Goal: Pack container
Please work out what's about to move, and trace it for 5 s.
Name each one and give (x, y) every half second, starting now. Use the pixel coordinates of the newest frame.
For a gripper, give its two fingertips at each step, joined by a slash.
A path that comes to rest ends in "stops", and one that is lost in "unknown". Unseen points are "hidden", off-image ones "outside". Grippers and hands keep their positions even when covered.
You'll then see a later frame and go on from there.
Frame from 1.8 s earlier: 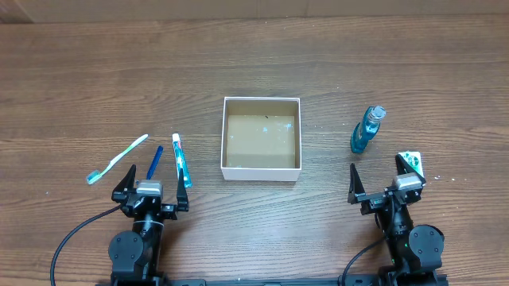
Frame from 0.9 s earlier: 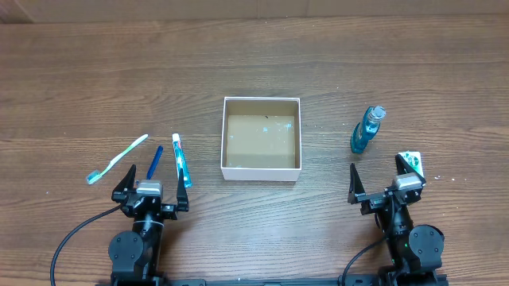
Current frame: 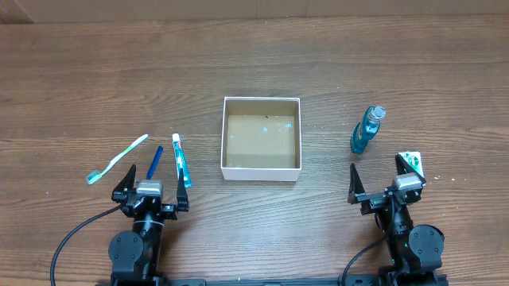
robot's left gripper: (136, 166)/(180, 169) (136, 166)/(180, 169) (136, 166)/(180, 169) (136, 166)/(180, 169) (140, 172)/(181, 172) (127, 157)/(173, 154) (137, 152)/(180, 146) stops
robot's right gripper: (352, 165)/(395, 157) (352, 165)/(395, 157) (352, 165)/(395, 157) (352, 165)/(395, 157) (352, 164)/(392, 160) (363, 113)/(408, 114) (372, 95)/(410, 108) (359, 109)/(398, 117) (354, 118)/(388, 124) (356, 119)/(386, 125) (359, 125)/(378, 128)

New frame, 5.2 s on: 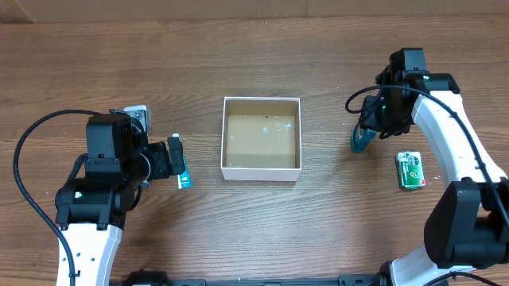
blue mouthwash bottle: (367, 130) (365, 129) (354, 105) (315, 110) (276, 115) (244, 119) (239, 121) stops
robot's right gripper: (360, 123)/(376, 126) (362, 122)/(376, 124) (343, 100)/(359, 100) (261, 108)/(276, 106) (250, 117)/(264, 117) (241, 117)/(254, 117) (230, 116)/(254, 114) (216, 123)/(243, 113) (364, 45)/(415, 61) (441, 106)/(477, 139) (398, 154)/(435, 170)

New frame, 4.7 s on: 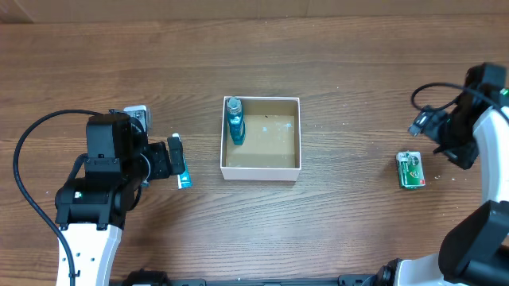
green soap packet: (410, 170) (410, 170) (409, 171) (409, 171) (399, 135) (306, 111) (283, 129) (281, 138) stops
robot's left gripper: (137, 152)/(180, 147) (136, 152)/(180, 147) (136, 153)/(180, 147) (136, 153)/(180, 147) (136, 153)/(179, 147) (136, 154)/(179, 148) (136, 155)/(179, 149) (136, 155)/(179, 149) (137, 169)/(180, 162) (158, 176)/(194, 164) (170, 164)/(188, 158)
robot's right gripper: (412, 137)/(448, 159) (393, 161)/(429, 175) (394, 171)/(420, 181) (399, 171)/(416, 178) (397, 146)/(414, 153) (291, 107)/(312, 105) (271, 134)/(288, 134) (268, 115)/(298, 115) (409, 87)/(454, 110) (414, 101)/(453, 126) (413, 101)/(453, 126)

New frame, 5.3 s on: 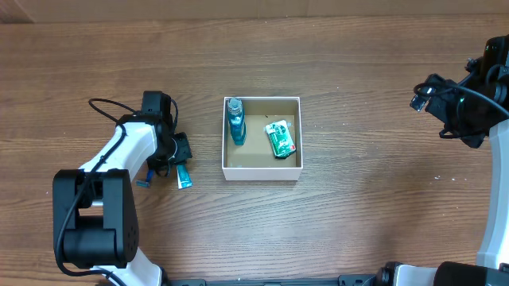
toothpaste tube: (181, 161) (195, 104) (254, 143) (254, 146) (250, 146) stops
blue razor: (151, 167) (151, 167) (151, 167) (151, 167) (151, 167) (151, 167) (152, 167) (161, 160) (185, 118) (261, 147) (268, 152)
robot's left gripper: (177, 162)/(182, 160) (184, 103)/(187, 103) (259, 133)/(263, 137) (193, 114)/(226, 126) (129, 169)/(166, 158) (142, 177)/(175, 171) (151, 166)/(165, 163) (157, 166)/(159, 166) (200, 99)/(202, 99) (265, 133)/(273, 138) (205, 91)/(233, 104)

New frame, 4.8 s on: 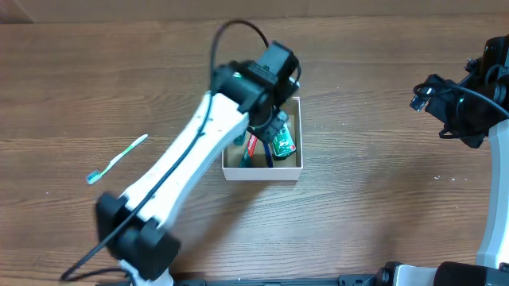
green and white toothbrush: (117, 159) (117, 159) (117, 159) (128, 158) (134, 148) (150, 136) (193, 142) (237, 149) (262, 153) stops
robot's left gripper: (255, 122)/(270, 131) (94, 126)/(130, 120) (104, 162)/(140, 156) (128, 162)/(141, 160) (134, 163)/(136, 163) (187, 92)/(189, 93) (272, 136)/(273, 137) (255, 139)/(263, 148) (221, 93)/(257, 117) (122, 84)/(170, 82) (108, 113)/(161, 111)
robot's right gripper: (414, 101)/(453, 127) (414, 101)/(453, 127) (414, 102)/(453, 127) (414, 102)/(453, 127) (413, 102)/(453, 127) (414, 102)/(453, 127) (414, 101)/(453, 126) (414, 101)/(453, 126) (390, 93)/(433, 109) (359, 75)/(402, 84) (367, 82)/(412, 92)

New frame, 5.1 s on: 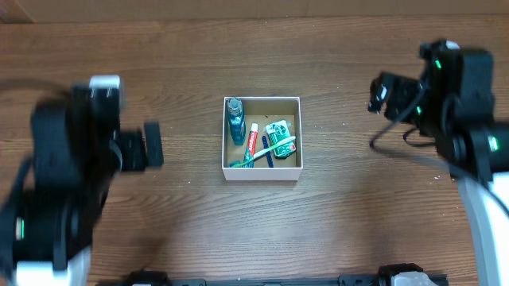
robot's left gripper: (103, 132)/(157, 130) (121, 192)/(168, 186) (127, 207)/(172, 201) (127, 208)/(172, 201) (127, 208)/(172, 201) (127, 208)/(172, 201) (127, 208)/(172, 201) (127, 208)/(172, 201) (127, 208)/(172, 201) (121, 203)/(168, 197) (130, 164)/(175, 165)
robot's right gripper: (374, 88)/(421, 99) (377, 162)/(422, 172) (377, 163)/(422, 173) (387, 179)/(433, 186) (371, 158)/(413, 157) (360, 161)/(400, 160) stops

